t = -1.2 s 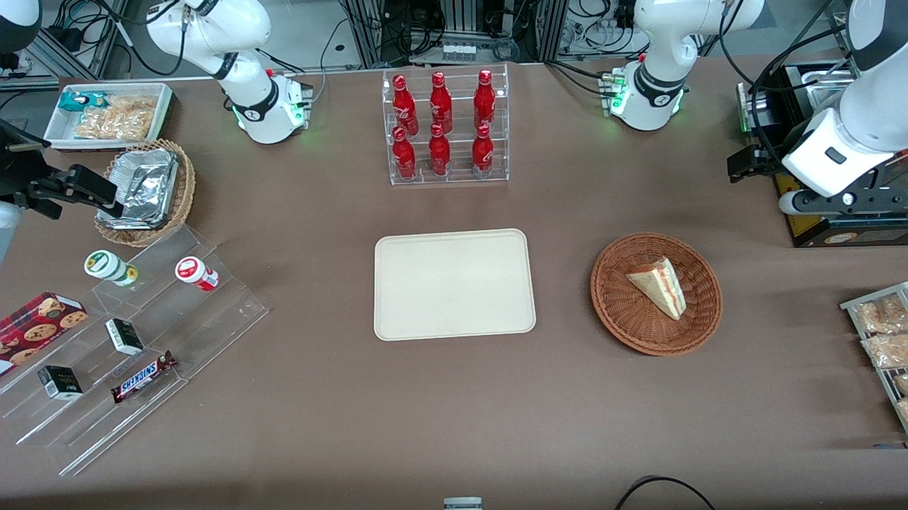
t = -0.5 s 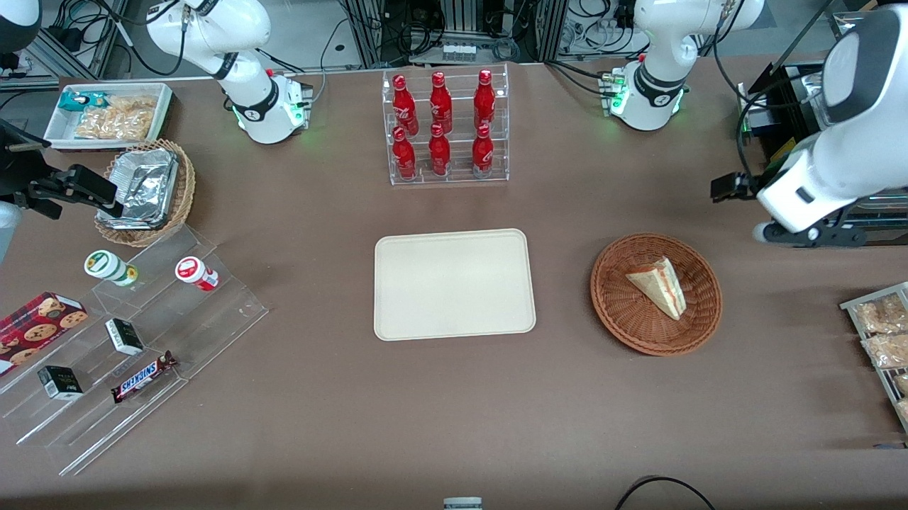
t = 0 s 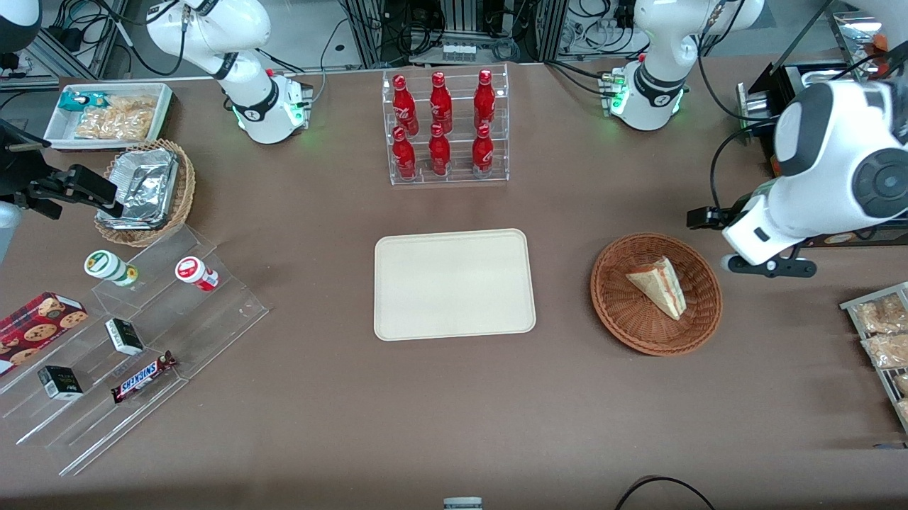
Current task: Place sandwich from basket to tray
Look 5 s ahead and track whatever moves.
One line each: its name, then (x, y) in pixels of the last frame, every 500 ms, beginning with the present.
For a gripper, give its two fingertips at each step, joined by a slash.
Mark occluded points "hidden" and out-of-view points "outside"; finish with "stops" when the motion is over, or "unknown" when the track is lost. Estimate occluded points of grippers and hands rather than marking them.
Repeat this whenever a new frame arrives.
triangular sandwich: (658, 286) (658, 286) (658, 286) (658, 286) (658, 286) (658, 286) (658, 286) (655, 281) (635, 280) (597, 289) (533, 294)
gripper: (693, 225)/(742, 228) (676, 243)/(720, 244) (666, 254)/(706, 245) (661, 270)/(690, 247) (654, 284)/(677, 256) (649, 286)/(671, 258) (648, 282)/(660, 267) (659, 262)/(666, 257) (642, 260)/(651, 257) (601, 265)/(607, 264) (536, 276)/(542, 276)

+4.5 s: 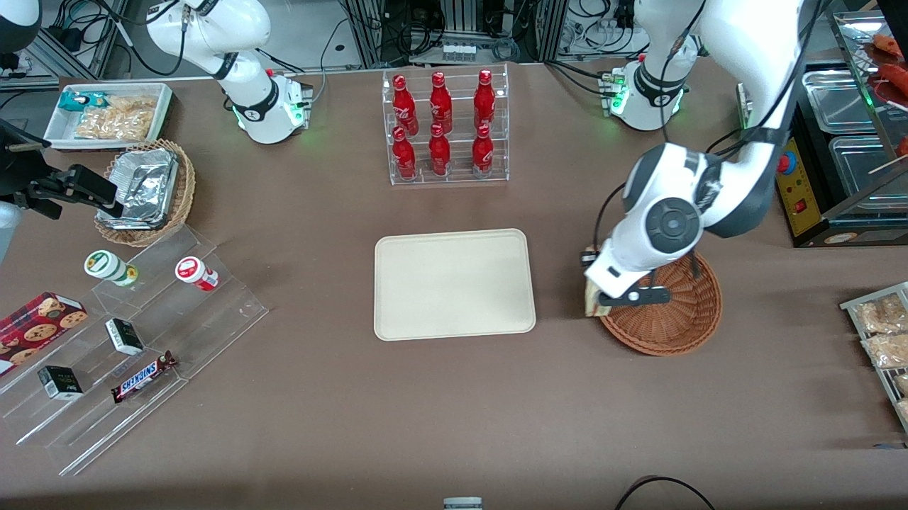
triangular sandwich: (597, 289) (533, 294) (488, 294) (469, 287) (454, 282) stops
gripper: (601, 265)/(607, 264) (536, 276)/(542, 276) (478, 275)/(484, 274) (458, 265)/(464, 264) (448, 263)/(454, 262) (441, 264)/(456, 261) (443, 271)/(481, 261) (517, 274)/(558, 256) (579, 279)/(621, 262) (627, 269)/(672, 253) (649, 237)/(699, 228)

